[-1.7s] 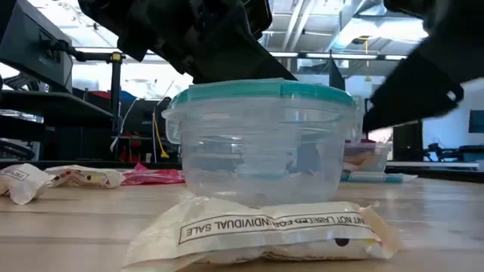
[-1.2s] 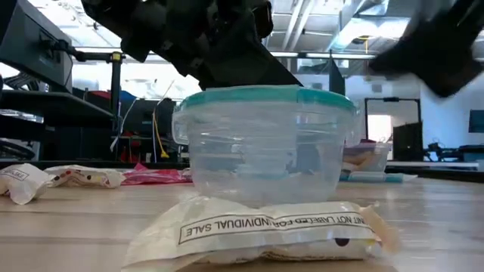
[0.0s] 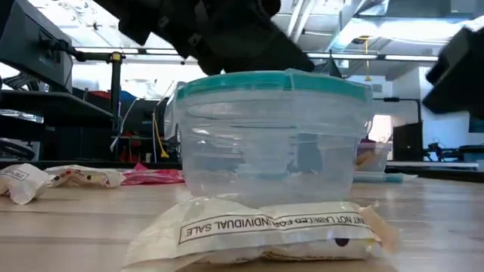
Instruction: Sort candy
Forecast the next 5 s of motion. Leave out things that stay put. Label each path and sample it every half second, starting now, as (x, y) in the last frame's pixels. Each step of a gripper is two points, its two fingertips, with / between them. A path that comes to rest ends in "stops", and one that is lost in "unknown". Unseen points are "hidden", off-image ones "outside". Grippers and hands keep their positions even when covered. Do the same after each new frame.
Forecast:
clear round container: (267, 144) (265, 144) (255, 137) (226, 125) (163, 144) (162, 144) (160, 144) (158, 144) (185, 146) (219, 148) (240, 150)
teal-rimmed snap lid: (271, 86) (266, 87) (258, 80) (233, 69) (164, 80) (163, 78) (159, 80) (156, 82) (183, 87) (219, 93) (240, 96)
left gripper: (313, 66)/(291, 77) (329, 70)/(301, 81) (327, 60)/(297, 73) (303, 36)/(281, 52) (304, 36)/(287, 49) (102, 76)/(76, 87) (81, 88)/(58, 90) (61, 100)/(41, 94) (94, 79)/(68, 76) (141, 49)/(105, 52) (216, 37)/(166, 45)
right gripper: (427, 77)/(423, 104) (369, 75)/(353, 129) (321, 63)/(335, 138) (304, 39)/(388, 115) (337, 24)/(410, 73) (315, 50)/(303, 110) (303, 69)/(296, 122) (291, 88)/(290, 135) (334, 77)/(327, 120) (391, 58)/(375, 98) (396, 71)/(371, 123)

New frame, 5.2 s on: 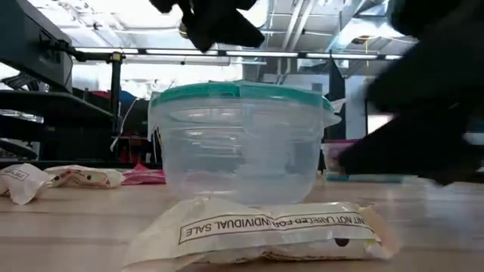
clear round container: (240, 150) (240, 150) (234, 149) (238, 143) (237, 136) (244, 146) (243, 152) (243, 150) (265, 146) (274, 146) (282, 147)
teal-rimmed snap lid: (240, 96) (240, 96) (233, 95) (236, 92) (235, 87) (243, 96) (243, 101) (245, 97) (268, 90) (278, 98) (287, 106)
left gripper: (262, 42)/(204, 51) (284, 88)/(246, 94) (295, 91)/(261, 94) (289, 76)/(259, 88) (283, 66)/(255, 81) (293, 84)/(261, 92) (281, 84)/(256, 86) (231, 84)/(220, 87) (172, 125)/(166, 140) (190, 120)/(184, 130) (208, 115)/(202, 120)
right gripper: (368, 94)/(337, 161) (301, 107)/(296, 168) (265, 138)/(271, 178) (257, 98)/(258, 148) (269, 72)/(270, 119) (255, 45)/(314, 88) (302, 23)/(363, 48) (361, 31)/(387, 41) (301, 76)/(361, 104) (313, 87)/(350, 111) (324, 98)/(338, 118)

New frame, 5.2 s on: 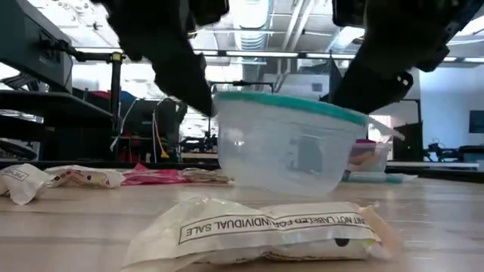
clear round container: (286, 147) (261, 152) (247, 155) (247, 154) (250, 150) (261, 142) (259, 150) (260, 154) (252, 154) (247, 153) (252, 154)
teal-rimmed snap lid: (291, 109) (263, 111) (247, 114) (248, 115) (250, 112) (260, 106) (261, 110) (262, 112) (254, 109) (249, 108) (254, 111)
left gripper: (215, 113)/(209, 116) (228, 59)/(191, 67) (251, 50)/(214, 62) (285, 99)/(278, 112) (291, 105)/(267, 110) (297, 89)/(276, 99) (307, 97)/(281, 106) (312, 97)/(284, 109) (306, 87)/(272, 102) (224, 97)/(205, 108) (185, 125)/(178, 132)
right gripper: (329, 102)/(333, 121) (346, 72)/(389, 84) (335, 81)/(380, 94) (290, 135)/(296, 159) (283, 138)/(293, 161) (293, 115)/(296, 150) (304, 118)/(296, 151) (309, 113)/(293, 135) (349, 63)/(346, 73) (314, 53)/(334, 69) (278, 81)/(301, 101)

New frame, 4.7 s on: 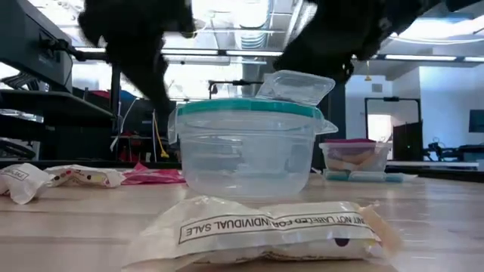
clear round container: (247, 153) (256, 154) (261, 154) (257, 154) (251, 154) (253, 154) (254, 154) (261, 154) (275, 154) (274, 154) (265, 153)
teal-rimmed snap lid: (249, 108) (257, 114) (261, 117) (257, 116) (252, 114) (255, 115) (255, 115) (261, 114) (275, 113) (274, 113) (264, 113)
left gripper: (171, 107)/(165, 115) (195, 136)/(188, 143) (203, 141)/(195, 146) (207, 107)/(204, 124) (234, 68)/(218, 94) (252, 45)/(208, 54) (273, 85)/(268, 101) (279, 100)/(257, 109) (295, 94)/(270, 108) (294, 81)/(265, 107) (269, 58)/(231, 84)
right gripper: (274, 64)/(302, 87) (280, 93)/(300, 110) (285, 109)/(300, 123) (286, 108)/(301, 121) (318, 83)/(340, 98) (373, 56)/(406, 78) (318, 153)/(326, 173) (275, 136)/(288, 163) (293, 99)/(291, 133) (306, 53)/(302, 71) (302, 30)/(302, 43)

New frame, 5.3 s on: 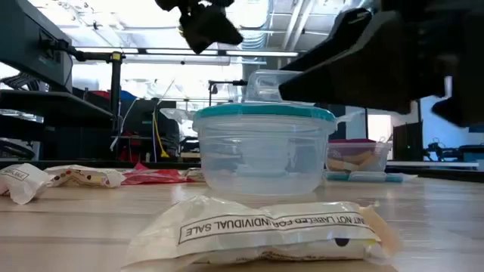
clear round container: (265, 153) (260, 153) (222, 148) (161, 141) (161, 141) (161, 141) (161, 141) (161, 141) (174, 137) (175, 113) (166, 86)
teal-rimmed snap lid: (264, 113) (260, 103) (234, 73) (217, 89) (196, 119) (175, 148) (161, 167) (157, 168) stops
pink candy packet: (141, 169) (141, 169) (141, 169) (141, 169) hidden hidden hidden hidden hidden hidden (83, 168)
left gripper: (242, 41)/(197, 53) (227, 48)/(188, 55) (216, 39)/(185, 49) outside outside outside (134, 24)/(124, 17) (132, 26)/(123, 20) (132, 26)/(123, 20) (134, 18)/(128, 20) (138, 8)/(134, 19)
right gripper: (280, 70)/(280, 91) (271, 62)/(269, 74) (229, 6)/(240, 12) (220, 34)/(233, 35) (214, 48)/(227, 54) (208, 61)/(221, 72) (208, 82)/(220, 96) (216, 113)/(227, 128) (198, 162)/(212, 170) (188, 138)/(204, 144) (180, 106)/(191, 105)

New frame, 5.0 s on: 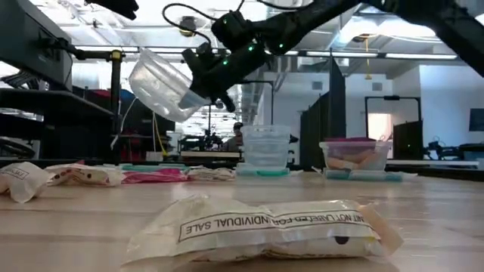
clear round container: (166, 86) (168, 122) (165, 146) (165, 149) stops
pink candy packet: (83, 168) (83, 168) (83, 168) (83, 168) (101, 151) (130, 122) (159, 93) (166, 110) (163, 162) stops
pink candy packet: (154, 177) (154, 177) (154, 177) (154, 177) (154, 177) (154, 177) (154, 177) (154, 177) (154, 177) (156, 177) (166, 178)
white candy packet: (209, 175) (209, 175) (209, 175) (209, 175) (209, 175) (209, 175) (209, 175) (209, 175) (209, 175) (215, 175) (241, 176)
left gripper: (138, 8)/(134, 19) (138, 9)/(134, 20) (138, 9)/(134, 20) (98, 97)/(105, 101) (91, 142)/(102, 142) (123, 120)/(127, 119) (155, 99)/(152, 97) (167, 103)/(161, 101) (161, 111)/(155, 106) (150, 142)/(141, 139) (165, 182)/(157, 178)
right gripper: (180, 106)/(191, 105) (176, 119)/(186, 123) (168, 108)/(180, 121) (198, 64)/(206, 78) (220, 44)/(225, 61) (225, 45)/(230, 67) (229, 46)/(234, 72) (231, 48)/(237, 75) stops

